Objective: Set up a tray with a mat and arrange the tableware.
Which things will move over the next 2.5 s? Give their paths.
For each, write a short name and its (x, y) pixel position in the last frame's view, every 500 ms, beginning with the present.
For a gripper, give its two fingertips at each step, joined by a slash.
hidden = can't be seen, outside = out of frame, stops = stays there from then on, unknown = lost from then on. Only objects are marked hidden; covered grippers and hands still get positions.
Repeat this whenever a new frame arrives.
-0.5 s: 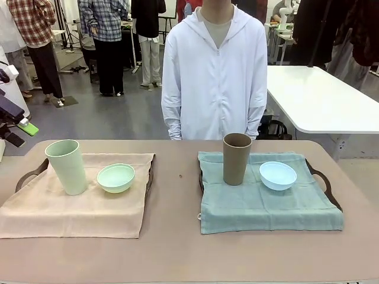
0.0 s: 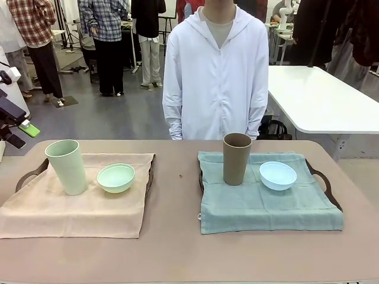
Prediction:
robot's left gripper: (37, 136)/(24, 147) (13, 149)/(3, 160) outside outside outside outside

